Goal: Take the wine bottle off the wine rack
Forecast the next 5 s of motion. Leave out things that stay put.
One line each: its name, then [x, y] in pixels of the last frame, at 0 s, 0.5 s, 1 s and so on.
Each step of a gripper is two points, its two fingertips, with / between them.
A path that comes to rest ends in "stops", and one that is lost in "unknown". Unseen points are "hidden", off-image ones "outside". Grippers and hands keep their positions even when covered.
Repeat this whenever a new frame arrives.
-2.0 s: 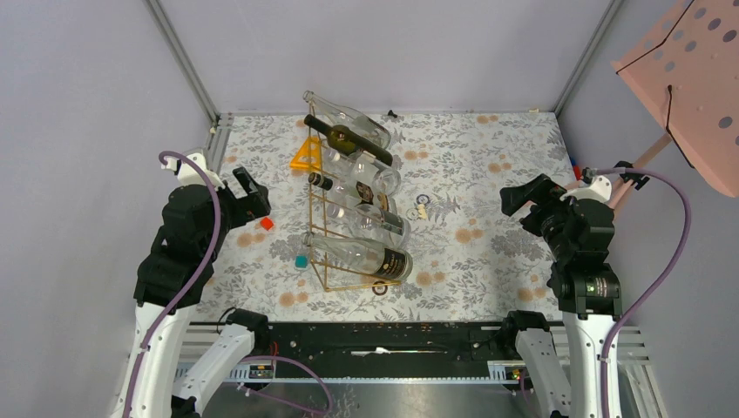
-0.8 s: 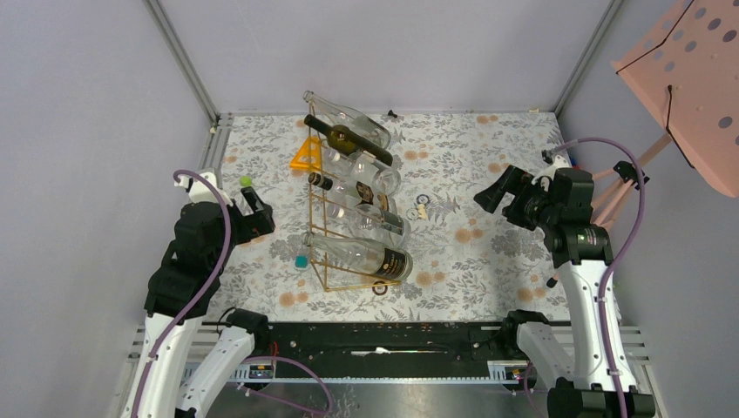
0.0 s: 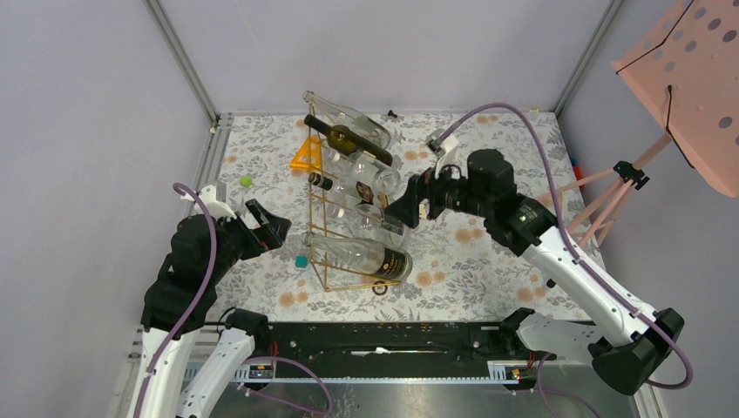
tall clear bottle with black label: [363, 255] [363, 255] [363, 255] [363, 255] [363, 255] [363, 254] [364, 253] [376, 253] [389, 252] [398, 248] [426, 210]
robot's right gripper: [386, 209]/[407, 191] [361, 259]/[364, 229] [334, 262]/[331, 235] [327, 256]/[324, 231] [325, 254]/[324, 235] [322, 252]/[322, 239] [327, 251]/[327, 237] [349, 249]/[349, 234] [369, 248]/[371, 232] [390, 229]/[397, 215] [421, 200]/[432, 192]

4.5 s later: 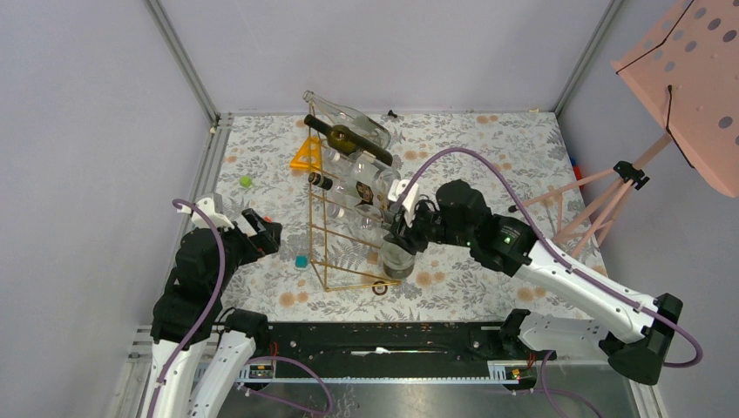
tall clear bottle with black label: [398, 248] [427, 209] [455, 170] [476, 140] [467, 131] [463, 127] stops
robot's right gripper: [385, 235]/[391, 221] [413, 209]/[423, 199] [450, 150]/[464, 147] [482, 106]/[496, 106] [475, 96]/[487, 96] [461, 92]/[481, 91] [462, 78]/[492, 76] [424, 97]/[449, 75] [372, 210]/[374, 182] [351, 224]/[348, 197] [343, 223]/[341, 200]

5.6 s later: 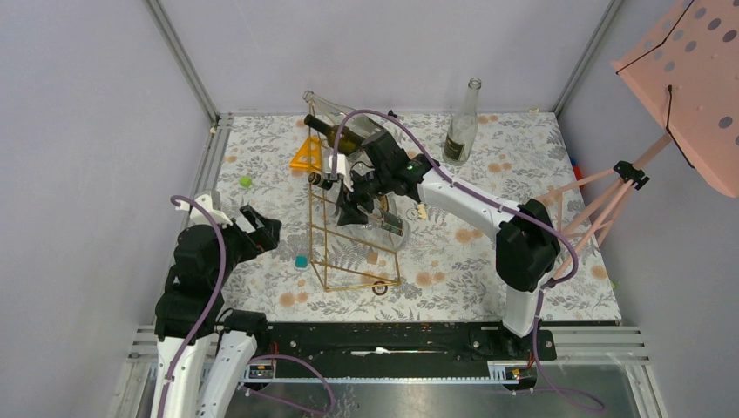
round clear bottle with green label: [374, 224] [374, 224] [380, 228] [389, 235] [408, 234] [447, 220] [463, 190] [480, 160] [488, 144] stops
robot's left gripper: [247, 232]/[279, 221] [248, 233]/[280, 222] [247, 233]/[279, 222] [249, 225]/[282, 216] [268, 188]/[303, 187] [321, 177]/[355, 185] [321, 150]/[357, 161] [314, 149]/[350, 161] [312, 147]/[349, 159] [315, 129]/[353, 139] [296, 123]/[335, 124]
robot's right gripper: [339, 224]/[338, 204] [339, 224]/[339, 212] [344, 224]/[343, 212] [363, 215]/[367, 203] [400, 203]/[410, 196] [455, 183]/[467, 180] [485, 145]/[498, 147] [489, 120]/[501, 122] [486, 116]/[508, 119] [498, 96]/[531, 99] [419, 130]/[441, 108]

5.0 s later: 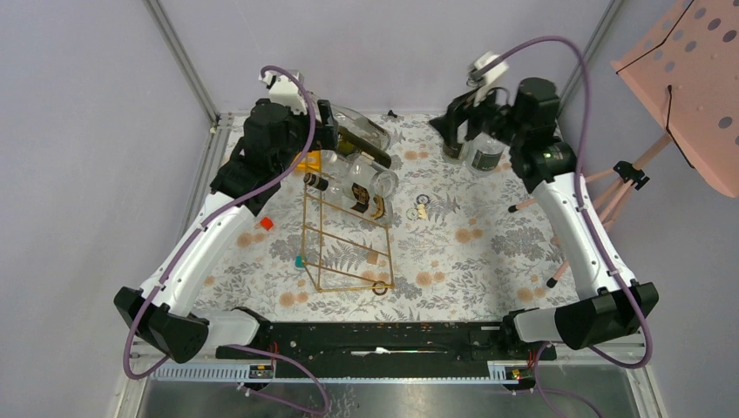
clear bottle with black cap and gold label: [352, 196] [352, 196] [352, 196] [352, 196] [352, 196] [352, 196] [355, 196] [363, 195] [376, 192] [421, 174] [450, 162]
robot's left gripper: [298, 121]/[337, 123] [264, 130]/[304, 123] [233, 136]/[271, 122] [220, 137]/[258, 121] [210, 139]/[247, 120] [211, 139]/[247, 121] [211, 140]/[247, 121] [222, 136]/[259, 121] [262, 134]/[298, 129] [300, 141]/[335, 144] [301, 142]/[336, 145]
robot's right gripper: [430, 121]/[454, 101] [354, 183]/[358, 157] [327, 186]/[329, 165] [321, 188]/[322, 168] [317, 191]/[319, 174] [314, 194]/[315, 184] [318, 194]/[319, 184] [325, 177]/[328, 166] [344, 166]/[350, 156] [396, 145]/[406, 139] [449, 125]/[460, 123]

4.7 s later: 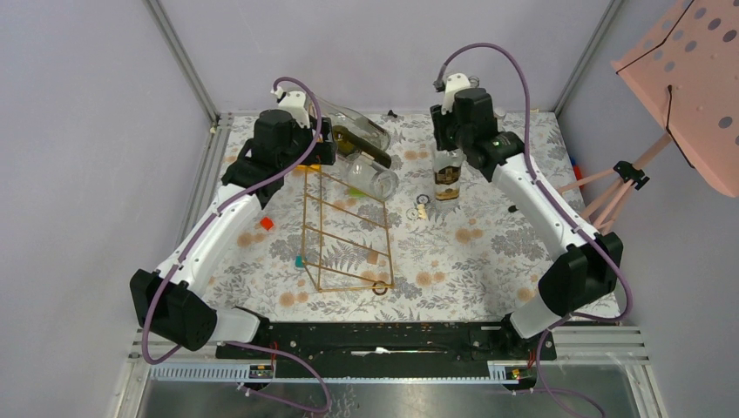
clear bottle with black cap and gold label: [447, 166] [452, 159] [456, 152] stops
robot's left gripper: [301, 142]/[336, 145] [301, 142]/[336, 144] [301, 140]/[336, 144] [301, 140]/[336, 144] [300, 140]/[335, 143] [300, 140]/[335, 143] [301, 139]/[336, 140] [304, 143]/[337, 141] [280, 136]/[312, 128] [277, 137]/[309, 129] [272, 136]/[304, 127]
robot's right gripper: [436, 134]/[447, 130] [456, 122]/[467, 121] [463, 113]/[473, 113] [462, 111]/[475, 110] [461, 104]/[484, 103] [474, 96]/[502, 93] [443, 134]/[470, 123] [404, 176]/[422, 153] [382, 184]/[394, 160] [367, 179]/[375, 156] [350, 168]/[357, 146]

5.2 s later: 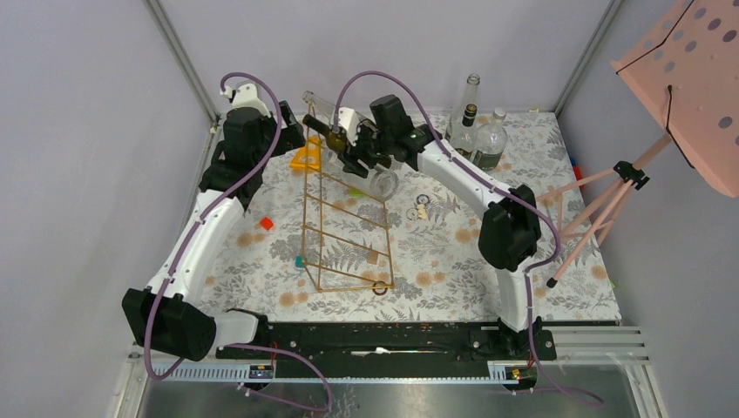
clear unlabelled bottle: [366, 173] [366, 173] [366, 173] [366, 173] [369, 174] [376, 170] [412, 182] [456, 191] [479, 186] [485, 176] [485, 174]
robot's right gripper: [344, 170]/[351, 149] [338, 164]/[343, 148] [332, 167]/[337, 152] [331, 167]/[334, 156] [334, 164]/[339, 154] [359, 150]/[366, 141] [411, 149]/[421, 144] [465, 165]/[478, 163] [495, 163]/[507, 164] [487, 141]/[499, 142] [484, 117]/[508, 119]

